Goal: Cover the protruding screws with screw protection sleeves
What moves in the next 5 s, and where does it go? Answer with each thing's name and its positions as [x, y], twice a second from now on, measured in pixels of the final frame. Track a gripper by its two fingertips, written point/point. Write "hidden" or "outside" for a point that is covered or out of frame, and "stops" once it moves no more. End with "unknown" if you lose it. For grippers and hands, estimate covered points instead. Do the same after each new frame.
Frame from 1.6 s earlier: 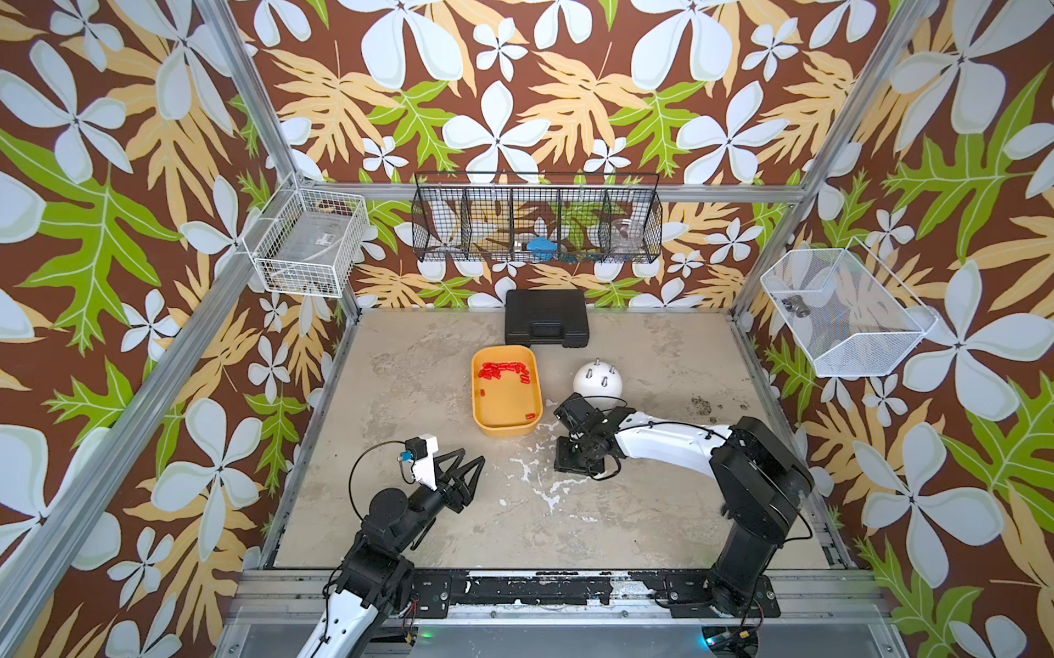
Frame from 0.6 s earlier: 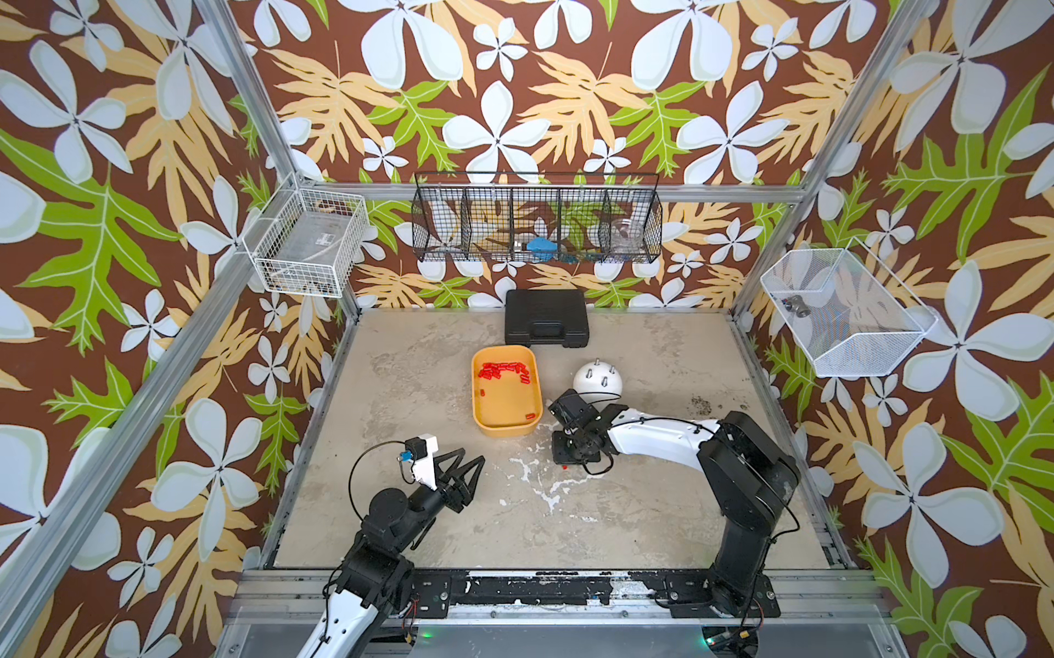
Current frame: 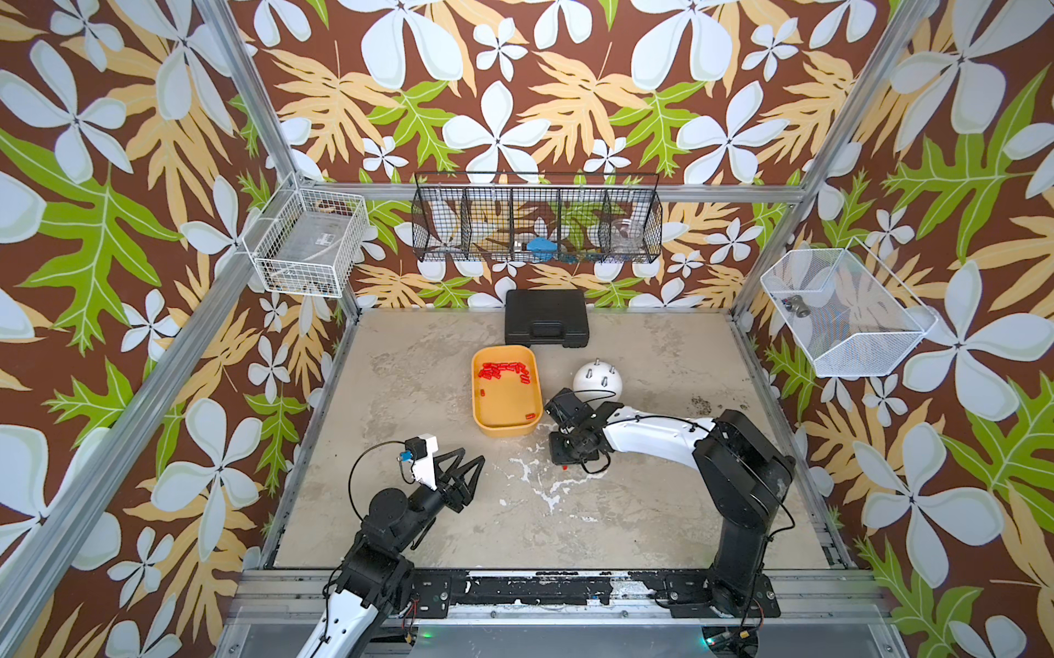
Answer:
robot's right gripper: [558, 457]/[564, 457] [559, 458]/[566, 457] [560, 460]/[569, 459] [560, 461]/[568, 460] [563, 466]/[570, 465] [561, 465]/[568, 464] [560, 466]/[569, 464] [562, 462]/[563, 462] [560, 458]/[561, 458] [572, 468]/[587, 468] [567, 473]/[583, 475]

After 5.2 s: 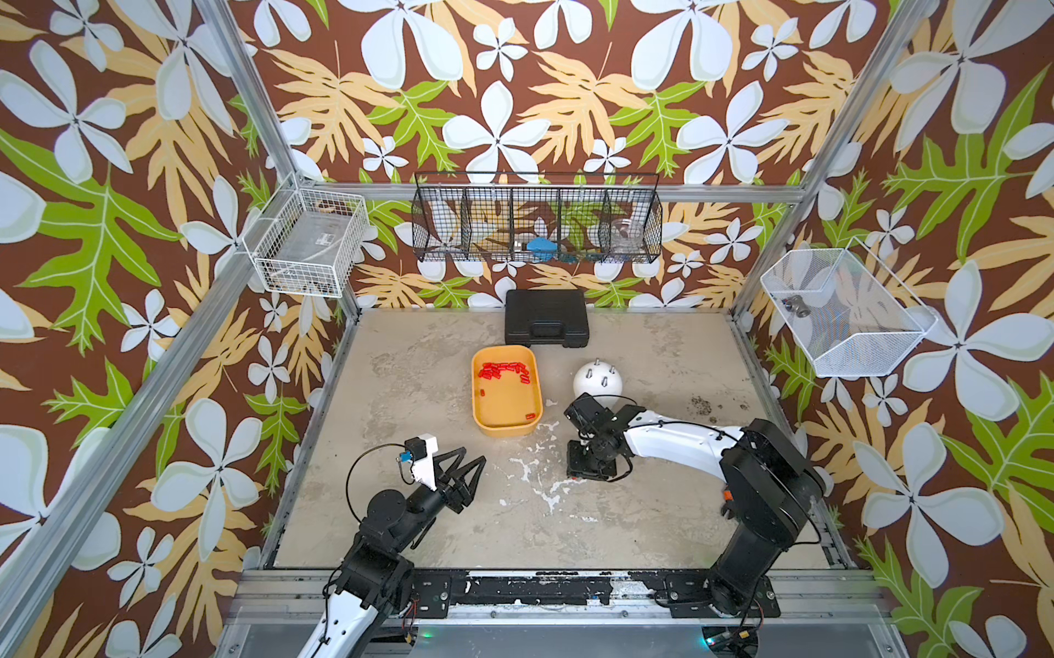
robot's left gripper: [466, 451]/[485, 459] [466, 451]/[485, 459] [466, 451]/[485, 459] [466, 451]/[485, 459] [466, 451]/[485, 459] [466, 451]/[485, 459] [466, 451]/[485, 459] [466, 450]/[485, 459] [467, 440]/[487, 449] [469, 424]/[490, 438] [471, 422]/[493, 437]
robot's right gripper: [568, 474]/[583, 476] [567, 469]/[576, 470] [568, 470]/[577, 470] [569, 471]/[574, 470] [568, 472]/[574, 471] [570, 474]/[575, 473] [570, 473]/[572, 472] [559, 443]/[562, 443] [569, 387]/[571, 387] [606, 359]/[607, 360] [609, 369]/[611, 370]

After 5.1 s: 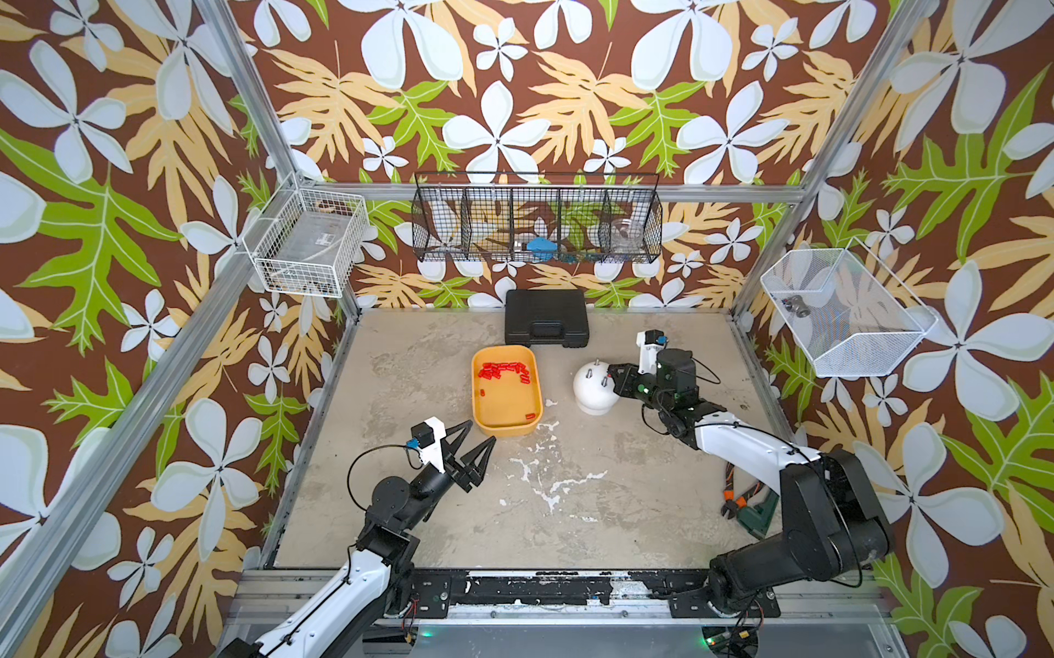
robot's right gripper: [609, 368]/[611, 368] [610, 367]/[613, 367] [606, 367]/[609, 368] [605, 369]/[608, 369] [603, 375]/[606, 375] [604, 379]/[607, 378] [605, 382]/[608, 382] stops

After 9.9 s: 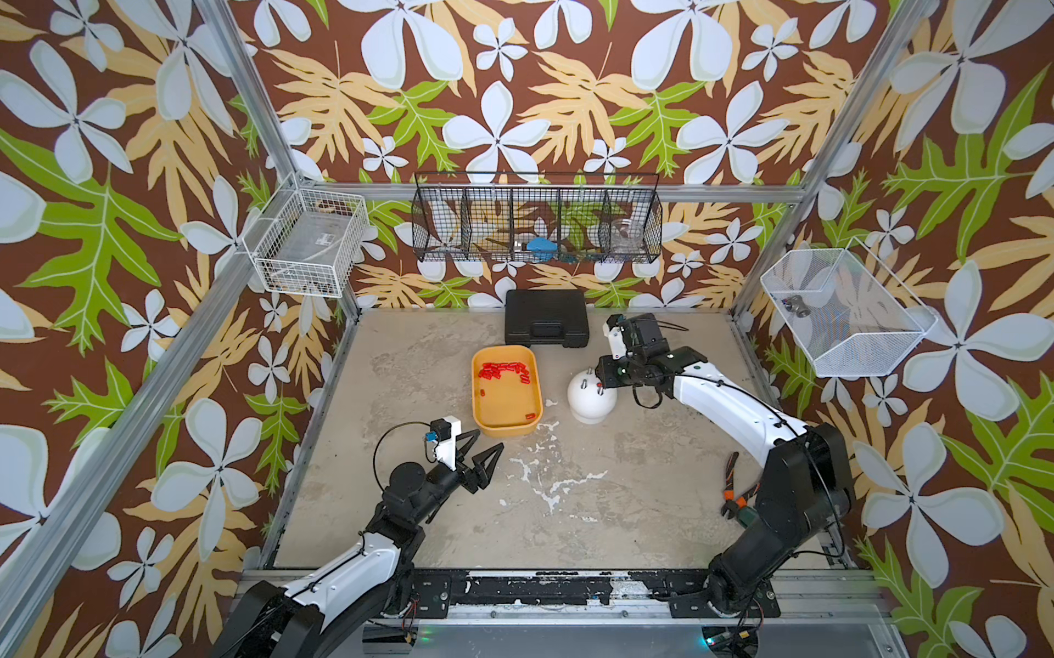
small red screw sleeve: [598, 385] hidden hidden [595, 398] [592, 450] [591, 470] hidden hidden hidden hidden hidden
robot's right gripper: [595, 372]/[607, 370] [595, 377]/[605, 375] [591, 378]/[599, 376] [597, 393]/[603, 393] [607, 405]/[614, 405] [596, 470]/[605, 468] [587, 471]/[596, 469] [589, 472]/[595, 470] [562, 465]/[562, 465] [559, 468]/[559, 467] [572, 493]/[571, 492]

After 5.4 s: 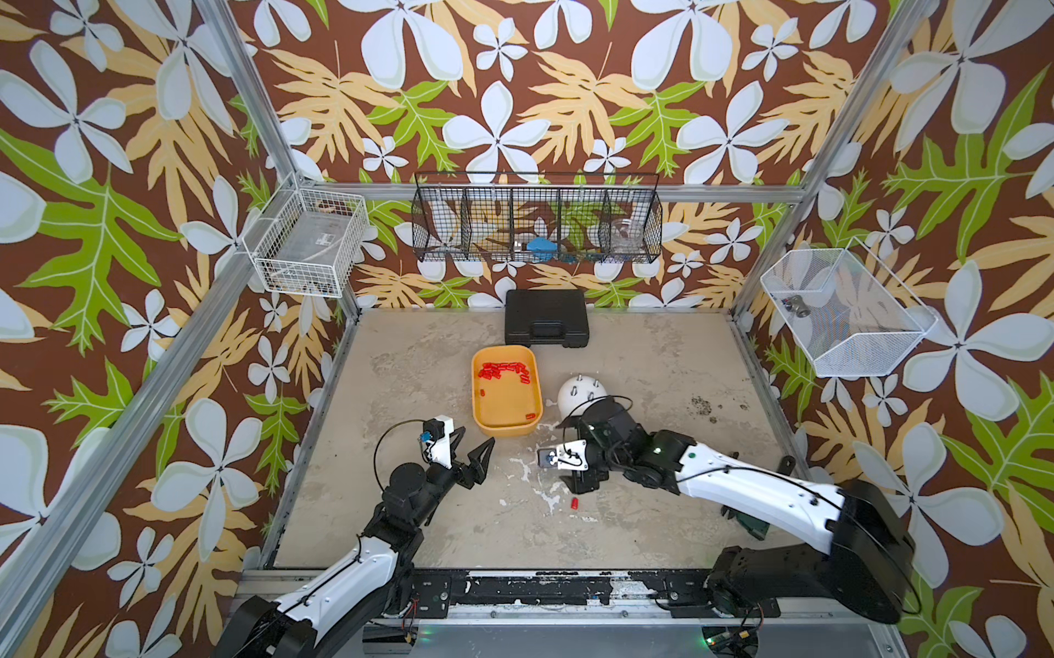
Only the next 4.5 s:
robot's right gripper: [562, 476]/[559, 430] [558, 450]/[587, 426] [593, 464]/[615, 465] [584, 491]/[592, 491] [573, 492]/[582, 492] [572, 497]/[582, 497] [571, 498]/[578, 498] stops

